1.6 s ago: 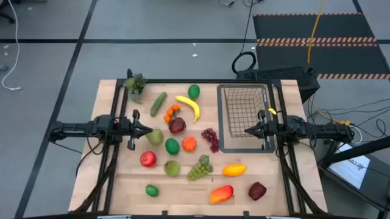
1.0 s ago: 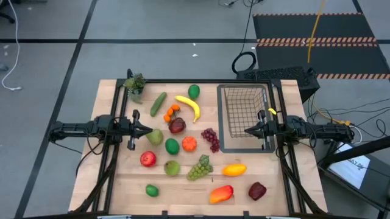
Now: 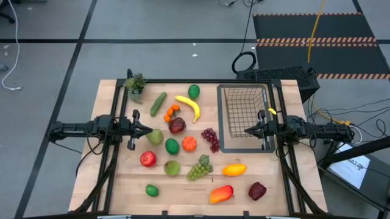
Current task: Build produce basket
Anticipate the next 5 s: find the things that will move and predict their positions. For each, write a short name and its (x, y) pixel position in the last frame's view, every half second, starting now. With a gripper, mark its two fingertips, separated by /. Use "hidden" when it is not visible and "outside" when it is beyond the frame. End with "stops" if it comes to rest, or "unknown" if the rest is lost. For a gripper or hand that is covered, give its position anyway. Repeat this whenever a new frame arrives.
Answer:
robot's left gripper: (153, 131)/(153, 132) (153, 131)/(153, 132) (153, 131)/(153, 132) (153, 131)/(153, 132) (153, 131)/(153, 132) (153, 131)/(153, 132) (153, 131)/(153, 132) (153, 131)/(153, 132) (153, 131)/(153, 132) (153, 130)/(153, 132) (145, 124)/(145, 125)
robot's right gripper: (245, 131)/(245, 131) (245, 131)/(245, 131) (245, 131)/(245, 131) (245, 131)/(245, 131) (245, 131)/(245, 131) (245, 130)/(245, 130) (250, 125)/(250, 125) (248, 118)/(248, 118) (244, 114)/(244, 114) (239, 115)/(239, 115) (238, 114)/(238, 114)

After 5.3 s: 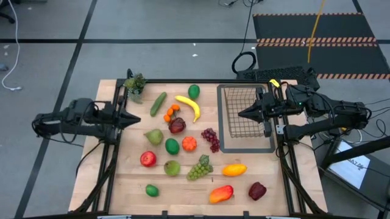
robot's left gripper: (142, 119)/(142, 121) (144, 113)/(143, 114) (157, 112)/(157, 114) (169, 126)/(169, 127) (172, 127)/(171, 128) stops
robot's right gripper: (238, 114)/(238, 114) (237, 114)/(237, 114) (229, 130)/(229, 130) (220, 159)/(220, 158) (233, 181)/(233, 178) (248, 195)/(247, 186) (254, 200)/(249, 185) (261, 202)/(254, 186) (260, 199)/(252, 184) (261, 200)/(252, 185) (260, 199)/(254, 187)

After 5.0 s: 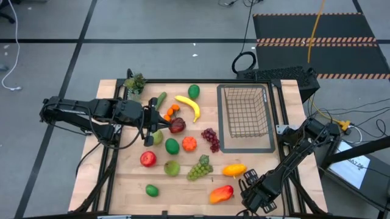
dark red apple: hidden hidden (229, 175) (221, 150) (229, 126) (246, 105) (248, 96) (247, 98) (247, 98) (248, 101) (249, 102)
robot's right gripper: (260, 199)/(254, 187) (243, 202)/(243, 189) (226, 183)/(228, 172) (220, 154)/(223, 144) (227, 129)/(231, 120) (242, 110)/(249, 102) (242, 100)/(251, 93) (243, 100)/(251, 93) (244, 100)/(252, 93) (245, 103)/(253, 96) (247, 103)/(256, 95)

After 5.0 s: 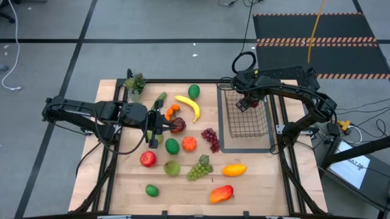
robot's left gripper: (177, 126)/(177, 128) (177, 127)/(177, 128) (176, 130)/(176, 131) (174, 130)/(174, 131) (154, 139)/(154, 145) (146, 152)/(146, 158) (148, 156)/(147, 163) (150, 157)/(149, 163) (149, 159)/(149, 160) (151, 154)/(151, 158) (151, 154)/(151, 159)
robot's right gripper: (247, 103)/(256, 95) (246, 102)/(255, 93) (232, 103)/(241, 93) (227, 120)/(233, 107) stops

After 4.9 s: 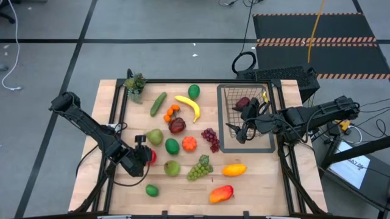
bright red apple: (149, 156) (147, 156) (147, 156) (147, 156) (152, 151) (164, 138) (175, 132) (185, 132) (188, 132) (189, 132) (199, 123)
robot's left gripper: (151, 154)/(151, 159) (150, 153)/(150, 158) (148, 152)/(147, 157) (149, 154)/(148, 158) (151, 152)/(151, 152) (163, 135)/(163, 135) (174, 132)/(174, 132) (183, 133)/(183, 133) (187, 133)/(187, 134) (187, 132)/(187, 134) (173, 115)/(175, 127)
robot's right gripper: (226, 123)/(232, 109) (226, 123)/(232, 109) (226, 123)/(232, 109) (226, 123)/(232, 109) (222, 127)/(227, 113) (198, 136)/(202, 119) (189, 139)/(193, 120) (188, 140)/(190, 121) (187, 141)/(189, 122) (187, 139)/(189, 122) (195, 132)/(199, 116)

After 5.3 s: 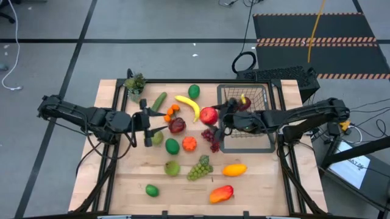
bright red apple: (209, 116) (231, 107) (238, 110) (237, 113) (237, 114) (241, 118) (246, 122) stops
robot's left gripper: (167, 115)/(168, 126) (167, 117)/(168, 126) (168, 117)/(169, 126) (169, 115)/(170, 124) (169, 116)/(170, 125) (169, 117)/(170, 126) (167, 115)/(169, 124) (176, 113)/(178, 121) (187, 116)/(187, 124) (188, 120)/(189, 127) (186, 120)/(187, 126)
robot's right gripper: (206, 122)/(213, 107) (225, 112)/(236, 100) (233, 113)/(244, 104) (231, 116)/(242, 108) (231, 117)/(241, 108) (230, 115)/(240, 105) (227, 111)/(236, 99) (228, 107)/(235, 94) stops

